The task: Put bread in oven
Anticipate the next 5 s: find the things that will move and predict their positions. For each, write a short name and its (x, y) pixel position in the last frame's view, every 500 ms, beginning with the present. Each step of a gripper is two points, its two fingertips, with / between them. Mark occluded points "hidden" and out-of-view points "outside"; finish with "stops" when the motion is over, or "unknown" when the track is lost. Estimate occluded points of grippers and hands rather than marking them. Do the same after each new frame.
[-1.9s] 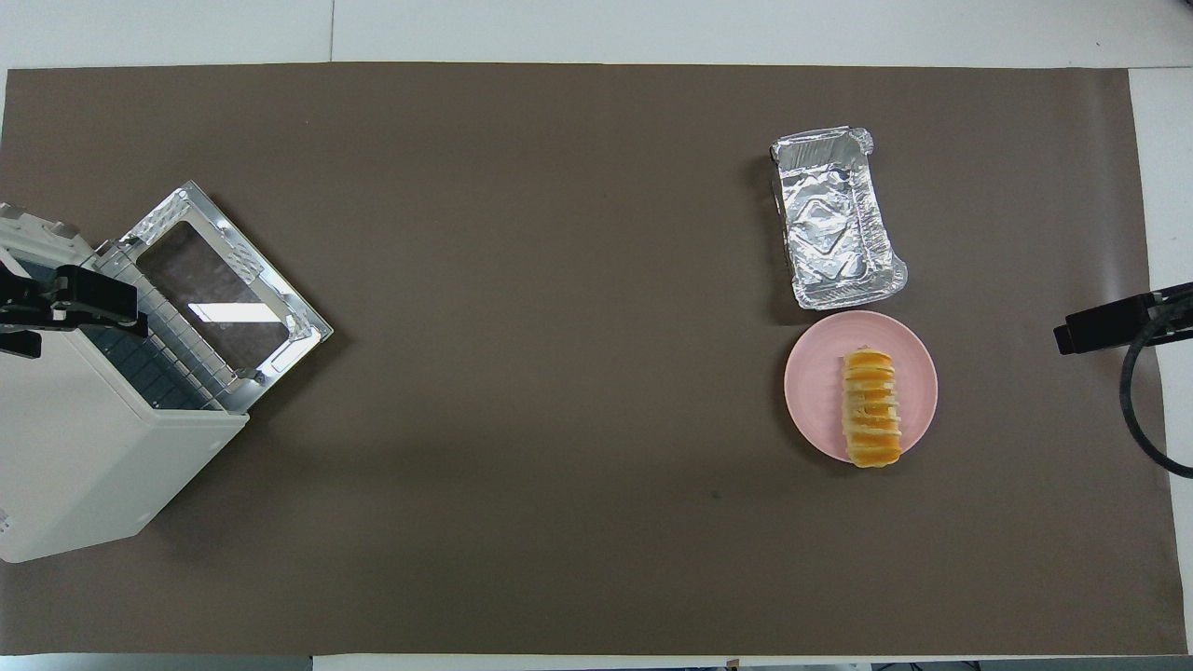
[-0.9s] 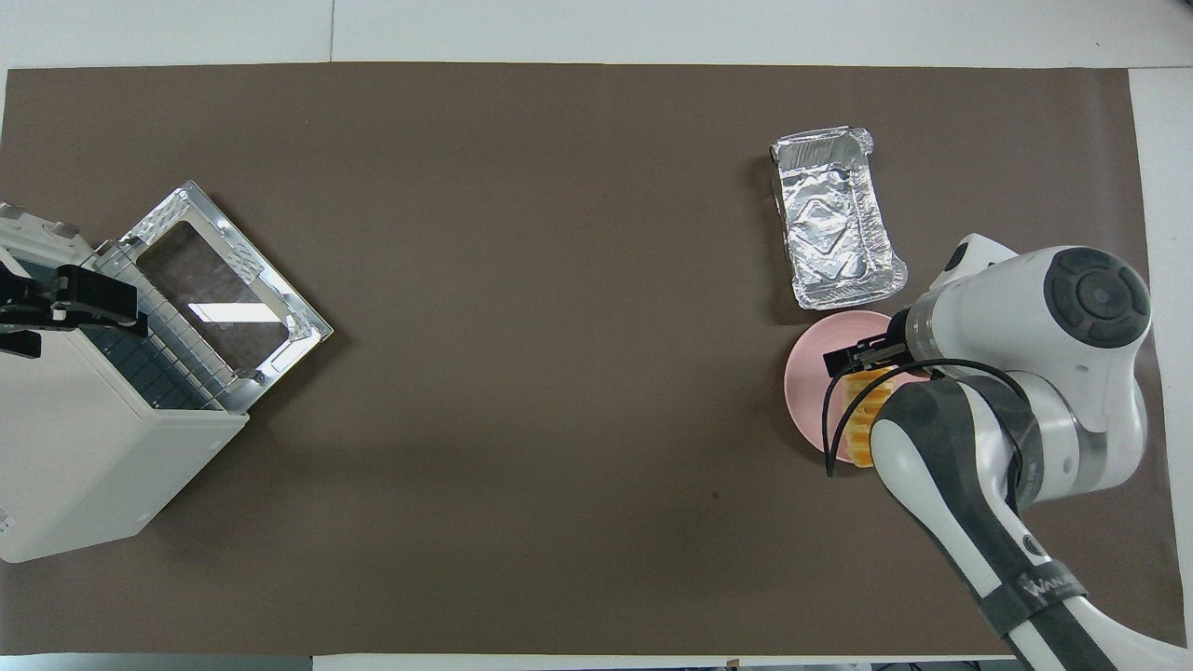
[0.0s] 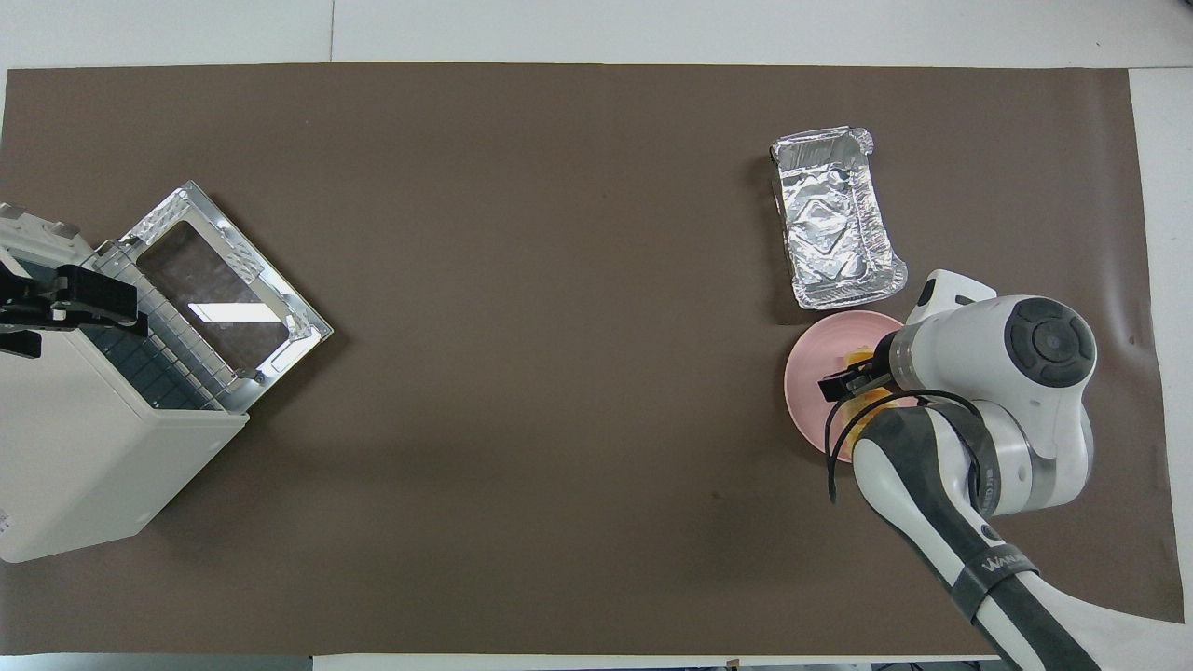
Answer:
ridged golden bread: (871, 406) (864, 406) (878, 405) (890, 331) (902, 246) (822, 209) (819, 206) (820, 207) (819, 208) (823, 217) (808, 229)
robot's right gripper: (892, 355)/(832, 382) (875, 365)/(843, 374) (870, 365)/(865, 366) (923, 293)/(917, 296) (893, 199)/(887, 201) (824, 165)/(819, 167) (845, 163)/(816, 171) (926, 159)/(860, 178) (908, 195)/(850, 213) (883, 206)/(871, 211) (877, 209)/(876, 210)

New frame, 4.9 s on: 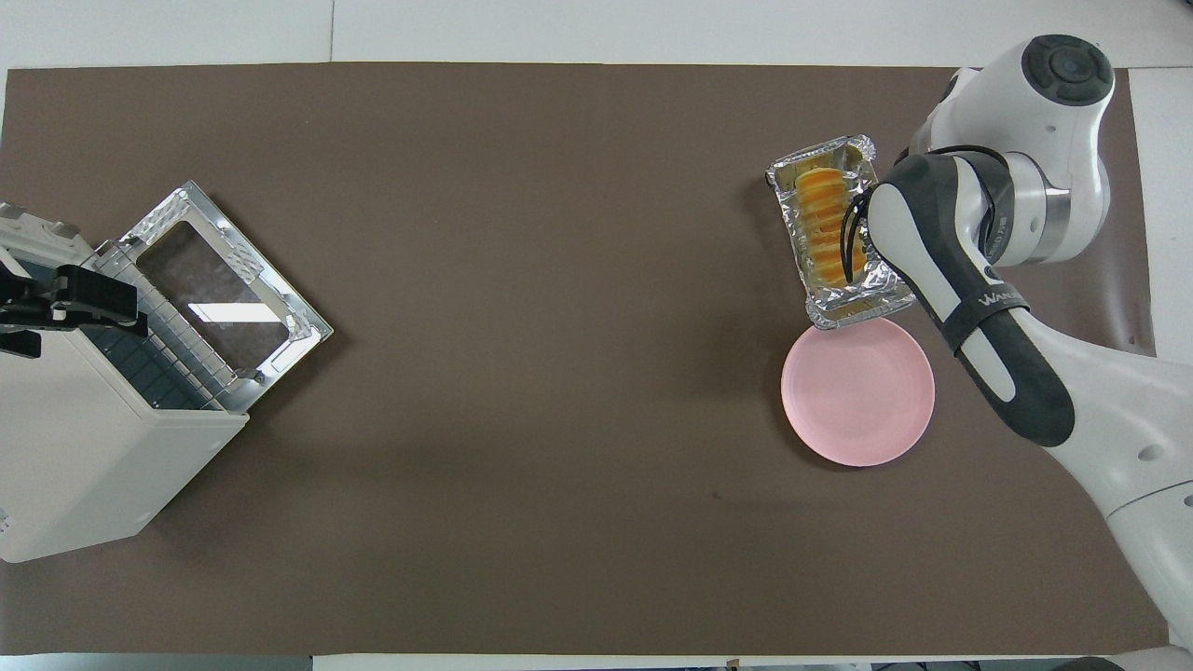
ridged golden bread: (829, 227) (669, 238) (529, 305) (535, 322) (539, 324) (539, 324) (539, 324) hidden (530, 324) (432, 307) (241, 268)
aluminium foil tray: (841, 231) (673, 243) (529, 316) (535, 335) (541, 337) (541, 337) (541, 337) (541, 337) (533, 336) (434, 315) (239, 276)
robot's left gripper: (136, 325)/(35, 345) (136, 325)/(35, 345) (136, 325)/(35, 345) (136, 325)/(35, 345) (137, 315)/(36, 334) (362, 276)/(271, 287) (583, 313)/(511, 322) (619, 329)/(558, 338) (593, 339)/(589, 340) (507, 271)/(506, 271) (286, 236)/(285, 237)
robot's right gripper: (878, 212)/(877, 212) (740, 222)/(739, 222) (574, 306)/(574, 306) (582, 319)/(580, 320) (630, 311)/(576, 313) (867, 215)/(787, 222) (1021, 226)/(933, 239) (1129, 289)/(1029, 299) (1127, 326)/(1024, 340) (1147, 306)/(1040, 319) (1145, 306)/(1039, 319)

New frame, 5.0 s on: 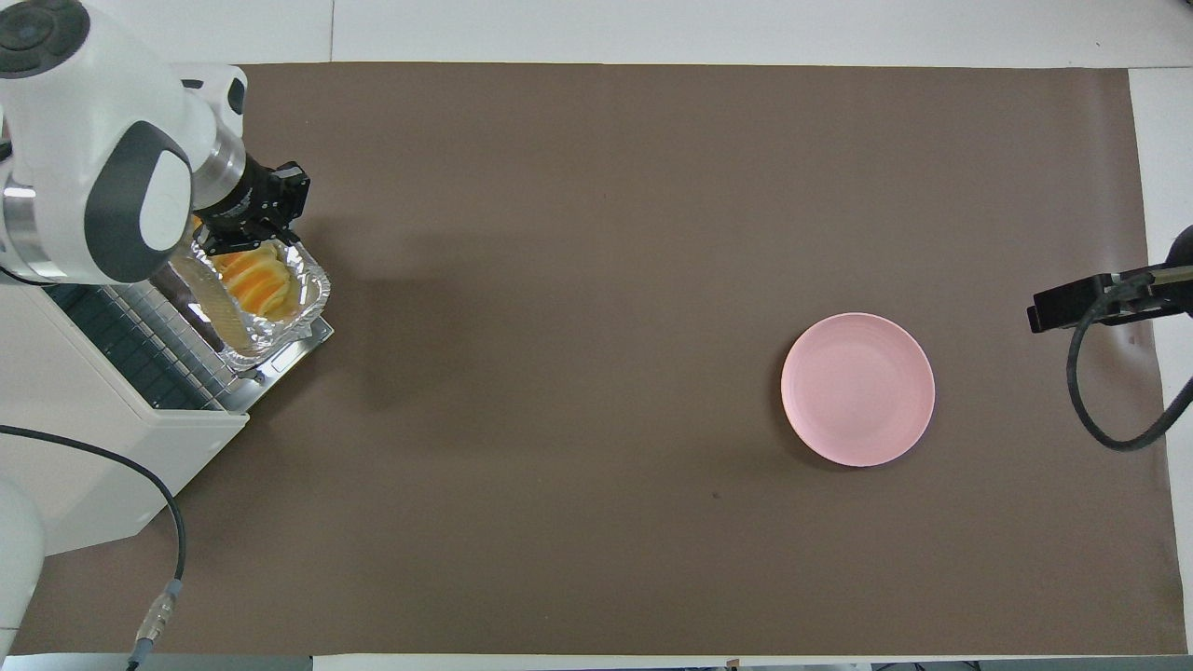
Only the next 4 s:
ridged golden bread: (241, 268) (154, 305) (112, 326) (114, 331) (124, 332) stops
aluminium foil tray: (239, 276) (149, 312) (112, 317) (112, 321) (123, 321) stops
robot's left gripper: (286, 236)/(285, 237) (200, 270)/(199, 271) (155, 290)/(153, 291) (156, 298)/(155, 299) (174, 279)/(140, 306) (182, 227)/(103, 268) (144, 290)/(41, 308) (149, 321)/(45, 335) (137, 321)/(35, 331)

